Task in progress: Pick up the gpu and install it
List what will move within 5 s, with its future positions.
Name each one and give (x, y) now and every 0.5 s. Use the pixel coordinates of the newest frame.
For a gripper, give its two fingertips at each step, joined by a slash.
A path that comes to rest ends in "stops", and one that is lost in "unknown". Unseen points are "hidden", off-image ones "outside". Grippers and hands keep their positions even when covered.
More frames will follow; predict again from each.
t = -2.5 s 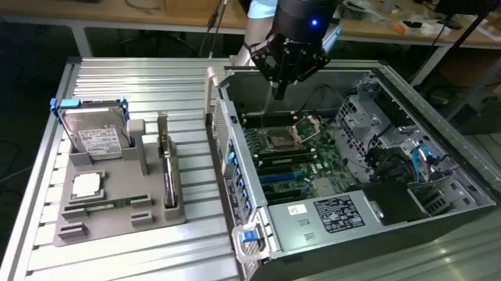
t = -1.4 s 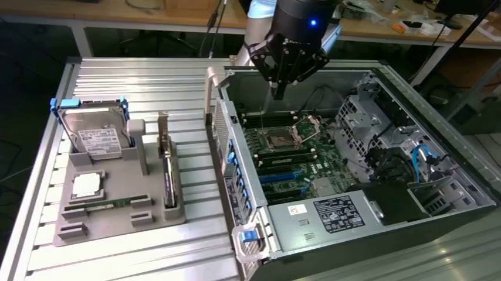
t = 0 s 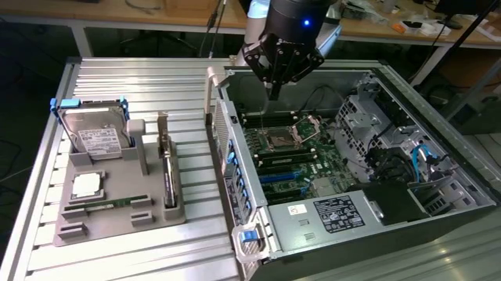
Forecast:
gripper: (272, 96)/(271, 96) (270, 96)/(270, 96) (268, 96)/(267, 96) (266, 96)/(265, 96) (263, 96)/(263, 96) (260, 97)/(260, 97) (257, 97)/(257, 97) (254, 97)/(253, 97) (251, 97)/(250, 97) (248, 97)/(247, 97) (245, 97)/(245, 97)

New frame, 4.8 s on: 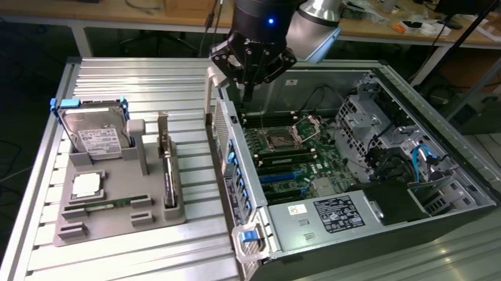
gripper: (246, 97)/(246, 97) (243, 97)/(243, 97) (239, 98)/(238, 98) (234, 98)/(233, 98) (229, 98)/(229, 98) (223, 98)/(223, 98) (217, 98)/(217, 99) (212, 99)/(211, 99) (205, 99)/(204, 99) (198, 99)/(198, 99) (191, 100)/(191, 100)

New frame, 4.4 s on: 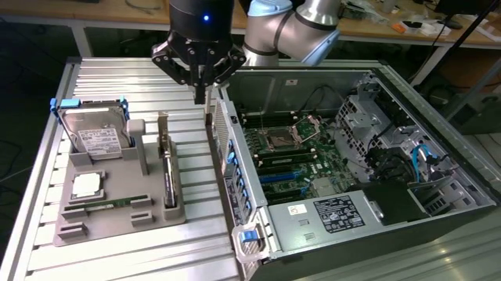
gripper: (200, 99)/(199, 99) (193, 100)/(192, 100) (186, 100)/(186, 100) (180, 100)/(180, 100) (175, 100)/(175, 100) (172, 100)/(171, 100) (168, 101)/(168, 101) (168, 101)/(168, 101) (168, 101)/(167, 101) (175, 100)/(160, 101) (180, 99)/(155, 101)

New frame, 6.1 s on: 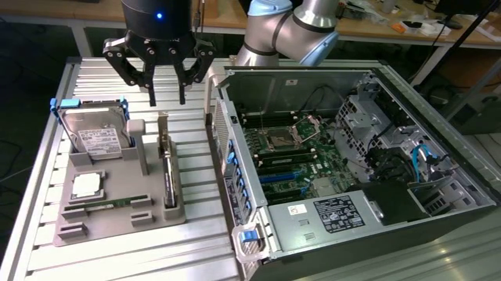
gripper: (180, 99)/(155, 101) (180, 100)/(155, 102) (180, 101)/(155, 103) (180, 101)/(155, 103) (180, 101)/(155, 103) (181, 104)/(155, 105) (181, 110)/(156, 112) (181, 112)/(156, 114) (181, 114)/(157, 116) (181, 119)/(157, 121) (180, 124)/(157, 126)

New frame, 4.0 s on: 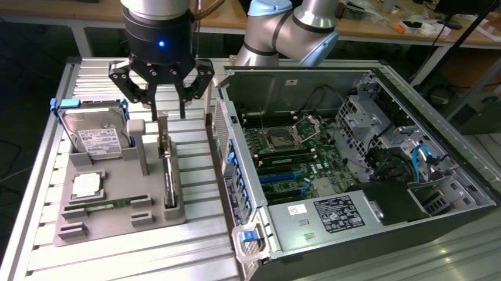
gripper: (181, 114)/(157, 116) (181, 119)/(157, 121) (180, 124)/(157, 126) (180, 124)/(157, 127) (180, 124)/(157, 127) (180, 124)/(157, 127) (180, 127)/(157, 130) (181, 132)/(157, 134) (180, 136)/(157, 139) (179, 140)/(157, 142) (179, 143)/(156, 146)

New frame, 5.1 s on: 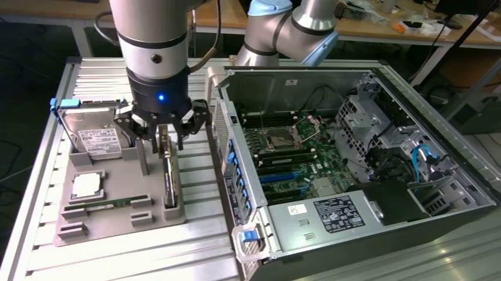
gripper: (179, 144)/(157, 147) (179, 152)/(157, 155) (179, 158)/(157, 161) (179, 162)/(157, 166) (179, 167)/(158, 171) (179, 170)/(158, 173) stops

